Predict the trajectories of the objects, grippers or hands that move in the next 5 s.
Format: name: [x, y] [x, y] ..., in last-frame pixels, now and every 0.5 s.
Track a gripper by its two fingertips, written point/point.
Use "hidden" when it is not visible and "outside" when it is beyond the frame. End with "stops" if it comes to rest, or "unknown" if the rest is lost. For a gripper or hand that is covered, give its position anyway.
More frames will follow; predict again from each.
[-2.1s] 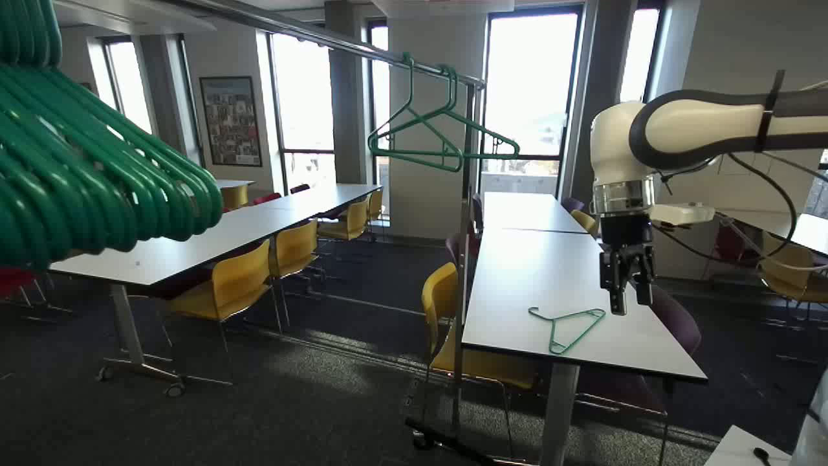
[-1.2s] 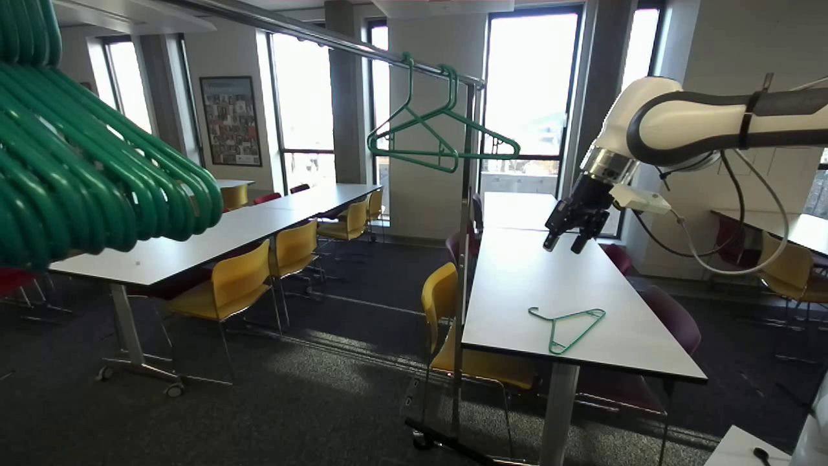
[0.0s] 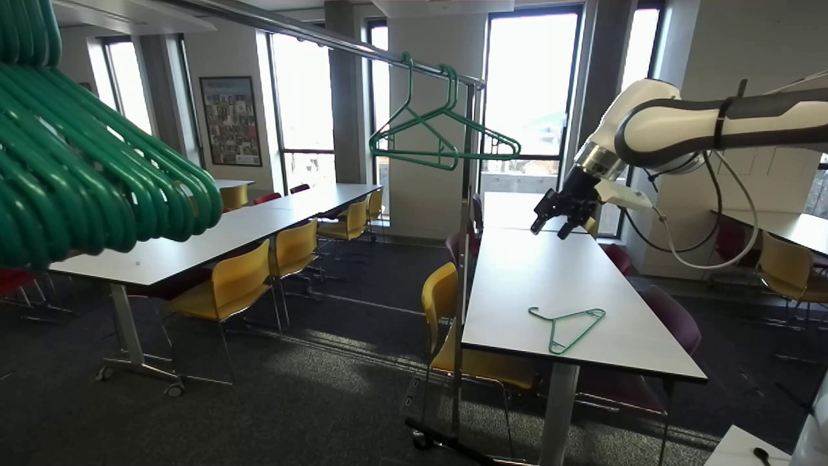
gripper: [559, 237]/[534, 234] [544, 207]/[523, 207] [538, 187]/[520, 195] [535, 176]/[516, 185] [523, 174]/[506, 183] [520, 156]/[505, 170] [529, 149]/[516, 171] [531, 151]/[513, 166] [522, 159]/[502, 163] stops

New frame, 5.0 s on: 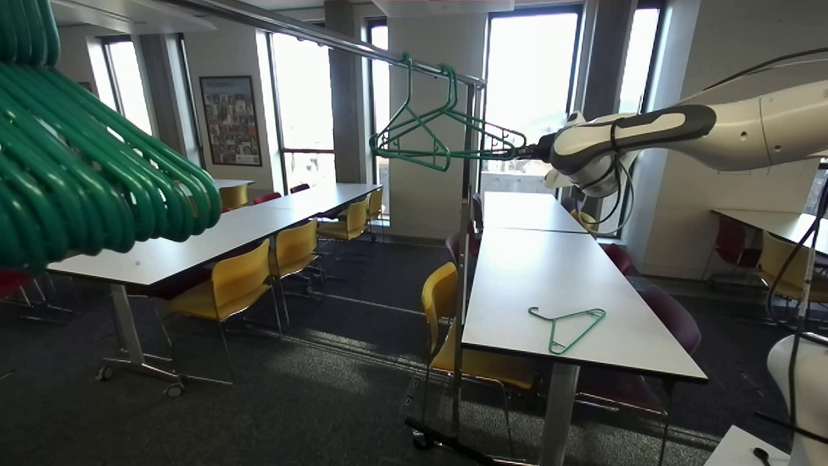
gripper: [517, 156]/[501, 157] [511, 159]/[506, 159] [509, 161]/[509, 161] [507, 155]/[507, 155] [499, 167]/[490, 171] [491, 181]/[484, 186] [496, 170]/[487, 178] [519, 120]/[499, 134] [510, 161]/[491, 169] [508, 159]/[490, 170] [513, 135]/[493, 150]

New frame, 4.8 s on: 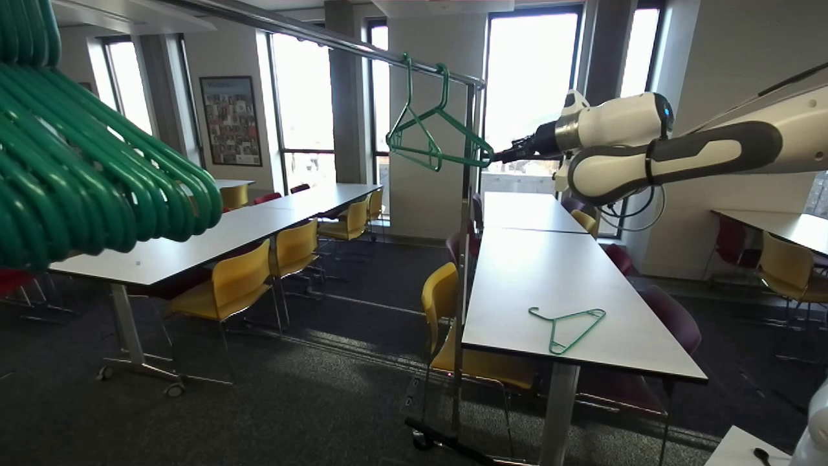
gripper: [511, 144]/[492, 157] [515, 121]/[494, 137] [524, 108]/[501, 129] [521, 136]/[499, 158] [520, 136]/[498, 151] [525, 124]/[502, 135] [531, 111]/[508, 119] [516, 132]/[494, 135] [503, 145]/[483, 138] [520, 133]/[497, 134] [526, 132]/[502, 137]

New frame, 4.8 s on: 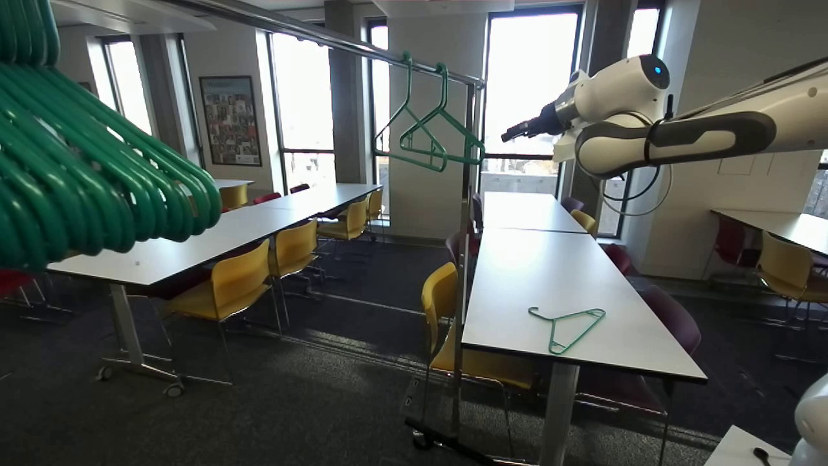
gripper: [526, 134]/[502, 138] [520, 127]/[496, 131] [521, 109]/[496, 108] [517, 117]/[493, 116] [507, 139]/[483, 139] [503, 151]/[479, 151] [519, 141]/[495, 143] [534, 138]/[509, 140] [530, 139]/[505, 142] [523, 140]/[498, 143] [516, 141]/[492, 146]

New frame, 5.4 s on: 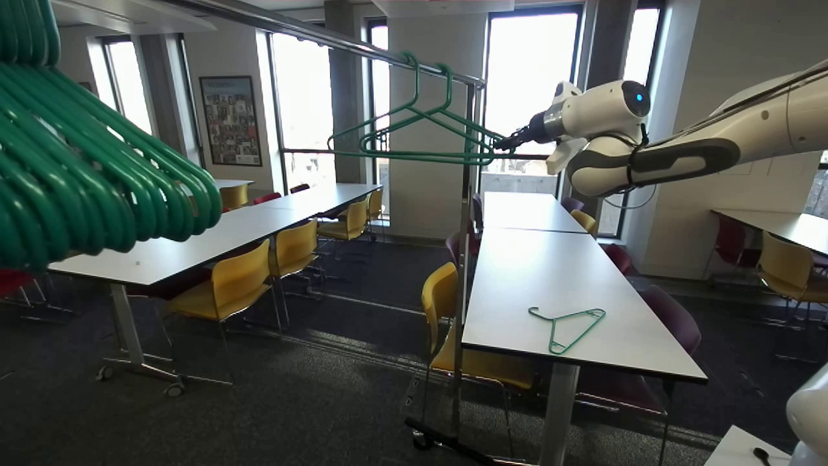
gripper: [516, 132]/[494, 146] [516, 120]/[499, 141] [524, 103]/[507, 130] [516, 97]/[501, 126] [508, 109]/[496, 139] [507, 121]/[496, 151] [506, 133]/[497, 163] [501, 137]/[493, 167] [497, 128]/[488, 159] [499, 126]/[489, 155] [495, 135]/[490, 148]

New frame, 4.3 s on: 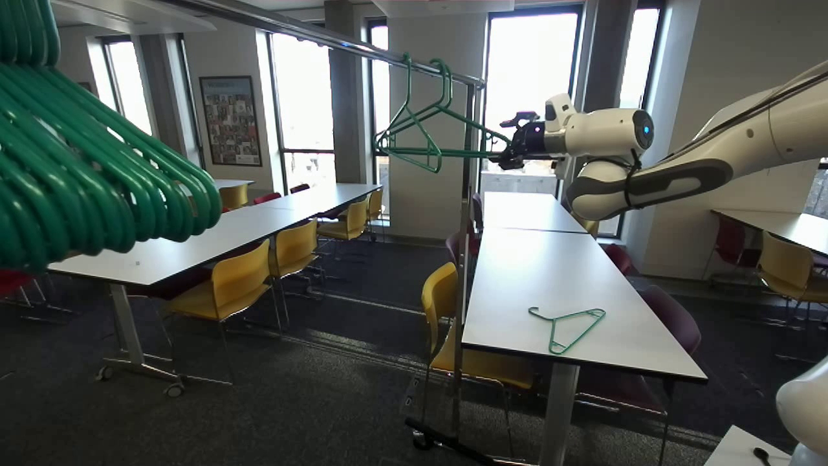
green plastic hanger: [445, 120] [448, 117] [451, 114] [454, 112] [458, 113] [458, 113] [448, 102] [458, 95] [482, 107] [504, 136] [519, 183]
gripper: [498, 126]/[488, 157] [496, 131]/[489, 151] [496, 138]/[493, 144] [499, 137]/[498, 141] [503, 137]/[502, 140] [503, 134]/[502, 136] [491, 123]/[489, 125] [503, 105]/[501, 107] [528, 114]/[526, 115] [550, 134]/[548, 136] [561, 171]/[560, 173]

